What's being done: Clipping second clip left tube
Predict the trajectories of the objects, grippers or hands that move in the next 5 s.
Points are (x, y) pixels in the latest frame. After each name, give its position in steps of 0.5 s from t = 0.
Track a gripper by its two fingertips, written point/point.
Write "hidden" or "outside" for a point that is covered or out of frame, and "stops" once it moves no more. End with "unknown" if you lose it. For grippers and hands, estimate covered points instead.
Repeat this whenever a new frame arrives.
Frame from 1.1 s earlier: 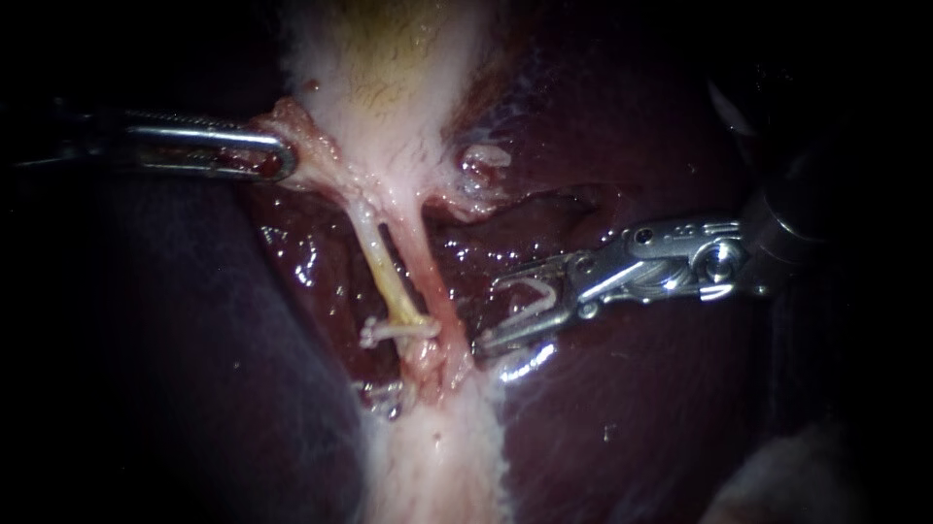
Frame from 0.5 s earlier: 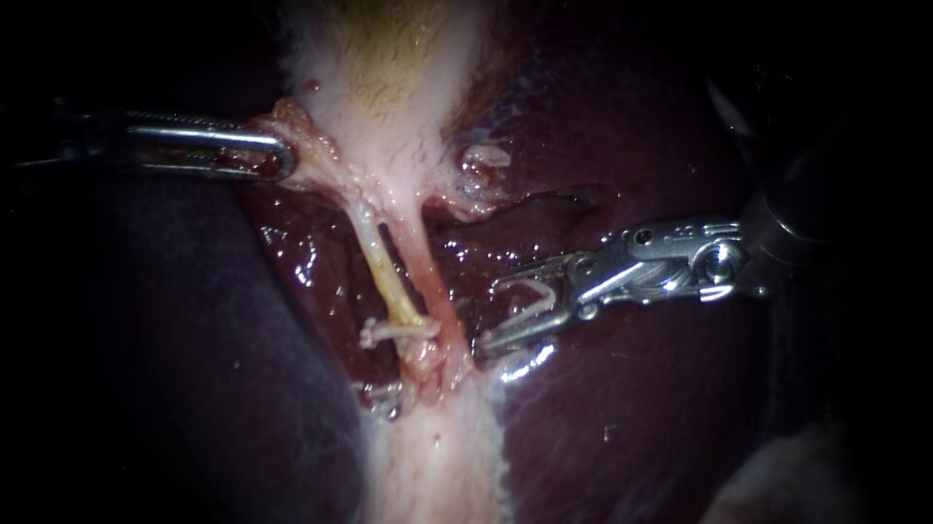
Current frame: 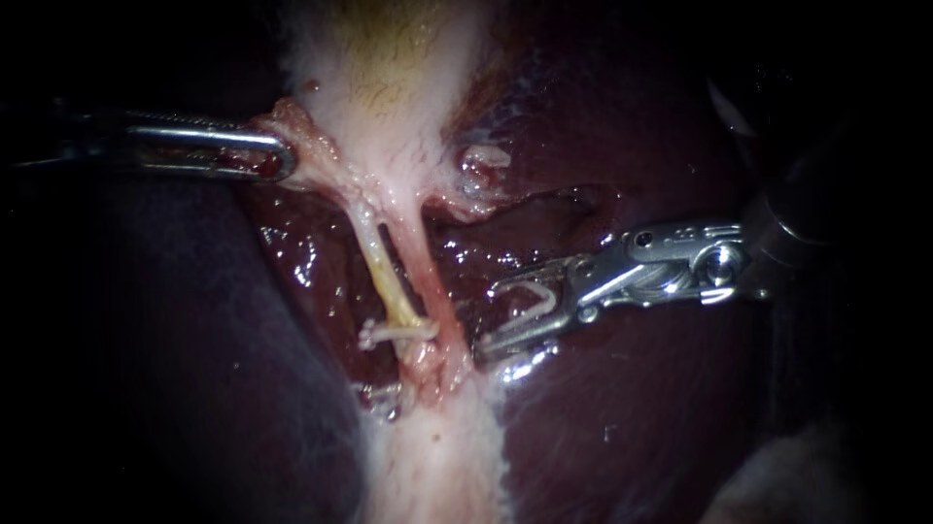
white surgical clip: (523, 307) (529, 311) (512, 320) (485, 316) (460, 309) (449, 305) (443, 297) (425, 313) (407, 329) (391, 344) (385, 356)
yellowish duct tube: (383, 272) (383, 272) (383, 272) (383, 272) (383, 272) (381, 271) (375, 269) (376, 272) (377, 276) (377, 280) (373, 289)
right gripper: (491, 287)/(475, 354) (493, 290)/(477, 360) (465, 298)/(460, 374) (437, 294)/(432, 372) (416, 285)/(405, 361) (409, 281)/(397, 356) (407, 271)/(395, 346) (391, 285)/(377, 360) (376, 300)/(359, 373) (360, 315)/(343, 386) (346, 335)/(336, 396)

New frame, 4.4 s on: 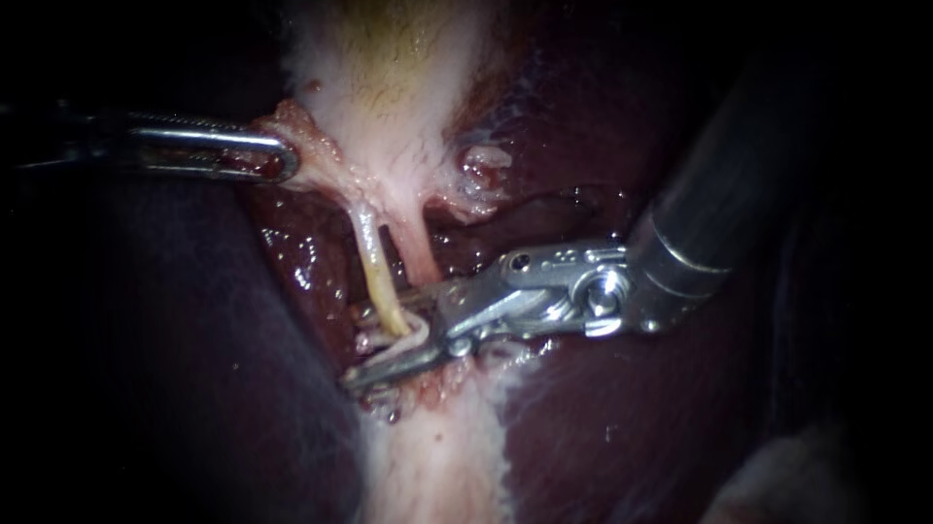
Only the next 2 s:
white surgical clip: (392, 342) (386, 354) (380, 365) (375, 370) (378, 355)
yellowish duct tube: (378, 278) (374, 287) (370, 296) (369, 300) (375, 291)
right gripper: (363, 311)/(344, 384) (349, 331)/(337, 394) (335, 350)/(330, 404) (323, 364)/(325, 406) (322, 358)/(327, 383)

